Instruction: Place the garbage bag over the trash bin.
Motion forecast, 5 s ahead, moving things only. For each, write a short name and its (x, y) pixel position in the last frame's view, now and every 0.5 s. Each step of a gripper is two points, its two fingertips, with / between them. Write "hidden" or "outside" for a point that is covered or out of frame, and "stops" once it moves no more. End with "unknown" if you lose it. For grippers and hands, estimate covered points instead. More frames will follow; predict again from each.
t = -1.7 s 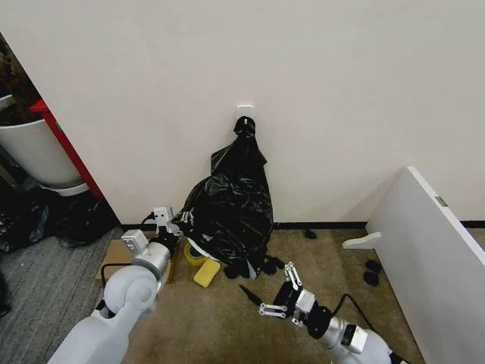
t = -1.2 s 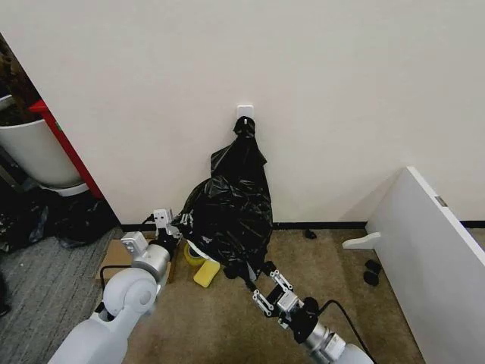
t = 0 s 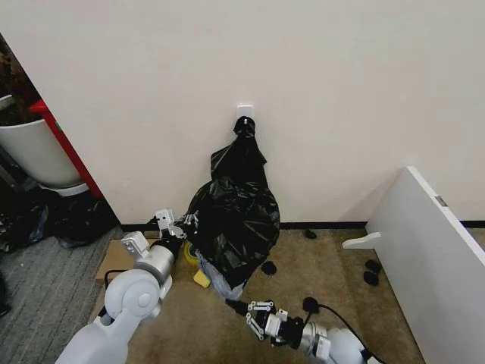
black plastic garbage bag: (234, 228) (239, 230) (239, 234) (239, 231) (237, 223) (236, 215) (234, 213) (234, 219) (235, 231) (237, 234) (238, 237)
round white trash bin: (233, 230) (238, 230) (239, 235) (239, 233) (237, 226) (236, 218) (234, 216) (234, 221) (235, 231) (237, 235) (238, 238)
robot's left gripper: (197, 207)/(198, 206) (201, 210)/(202, 209) (202, 218)/(203, 218) (193, 208)/(194, 208) (189, 204)/(190, 204) (195, 203)/(196, 203) (199, 201)/(200, 201) (195, 203)/(196, 202) (201, 219)/(202, 219) stops
robot's right gripper: (227, 305)/(227, 305) (260, 269)/(260, 269) (266, 281)/(263, 306) (279, 287)/(280, 326) (255, 278)/(248, 322) (253, 252)/(235, 282) (258, 249)/(241, 273) (266, 280)/(261, 317) (276, 216)/(259, 235) (261, 228)/(253, 228) (250, 215)/(250, 215)

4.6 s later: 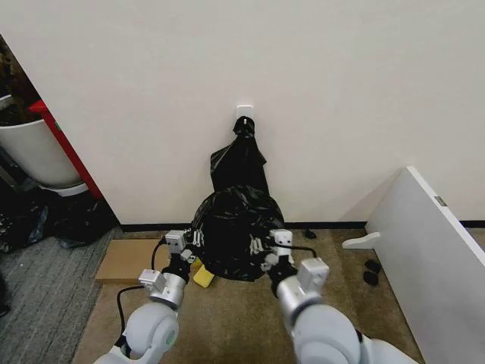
robot's left gripper: (201, 216)/(202, 216) (202, 217)/(203, 217) (203, 218)/(204, 218) (197, 213)/(198, 213) (198, 212)/(199, 212) (202, 213)/(203, 213) (199, 214)/(200, 214) (201, 214)/(202, 214) (198, 210)/(199, 210) (197, 210)/(198, 210) (196, 206)/(197, 206)
robot's right gripper: (252, 228)/(248, 228) (252, 210)/(252, 210) (253, 208)/(253, 208) (239, 231)/(239, 231) (221, 240)/(221, 240) (233, 232)/(233, 232) (222, 217)/(222, 217) (234, 206)/(234, 206) (247, 214)/(247, 214) (252, 212)/(252, 212) (231, 241)/(231, 241)

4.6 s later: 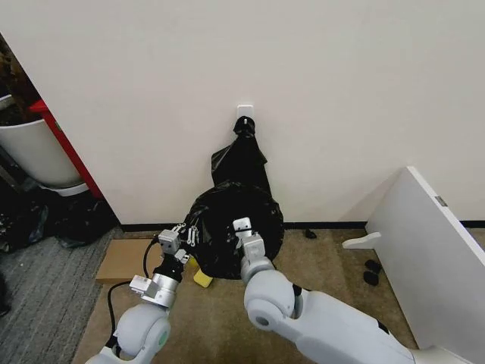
black plastic garbage bag: (233, 230) (235, 227) (236, 225) (242, 224) (246, 227) (236, 224) (223, 237) (202, 228) (192, 220) (199, 220) (197, 217)
round white trash bin: (233, 231) (235, 228) (236, 226) (242, 225) (246, 227) (236, 225) (224, 239) (204, 231) (193, 224) (200, 224) (199, 221)
robot's left gripper: (197, 210)/(198, 210) (196, 206)/(197, 206) (198, 205)/(199, 205) (203, 205)/(204, 206) (205, 205)/(206, 206) (195, 205)/(196, 205) (185, 223)/(186, 223) (169, 234)/(170, 234) (154, 226)/(155, 225) (163, 225)/(164, 224) (160, 222)/(161, 221)
robot's right gripper: (250, 212)/(250, 212) (231, 239)/(231, 239) (224, 240)/(224, 240) (229, 236)/(229, 236) (236, 228)/(236, 228) (225, 220)/(221, 221) (231, 198)/(210, 214) (293, 218)/(260, 222) (281, 241)/(250, 245) (270, 234)/(241, 240) (268, 226)/(241, 240)

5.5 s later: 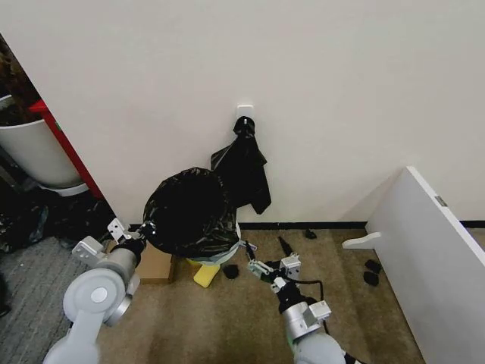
black plastic garbage bag: (192, 214) (194, 215) (196, 212) (199, 212) (214, 235) (230, 259) (241, 274) (244, 276) stops
round white trash bin: (192, 218) (196, 218) (199, 215) (202, 215) (216, 239) (231, 262) (241, 277) (244, 278) stops
robot's left gripper: (154, 219)/(154, 219) (157, 220)/(157, 219) (161, 219)/(161, 218) (163, 218)/(164, 218) (162, 222)/(162, 221) (184, 249)/(184, 249) (213, 265)/(214, 265) (207, 264)/(222, 262) (184, 275)/(211, 270) (156, 228)/(189, 226) (91, 207)/(132, 199)
robot's right gripper: (277, 237)/(248, 242) (252, 236)/(226, 246) (253, 228)/(228, 243) (254, 229)/(231, 250) (258, 229)/(241, 255) (275, 191)/(247, 207) (271, 194)/(243, 210) (270, 194)/(242, 211) (269, 194)/(241, 210) (303, 181)/(271, 188) (368, 190)/(332, 192)

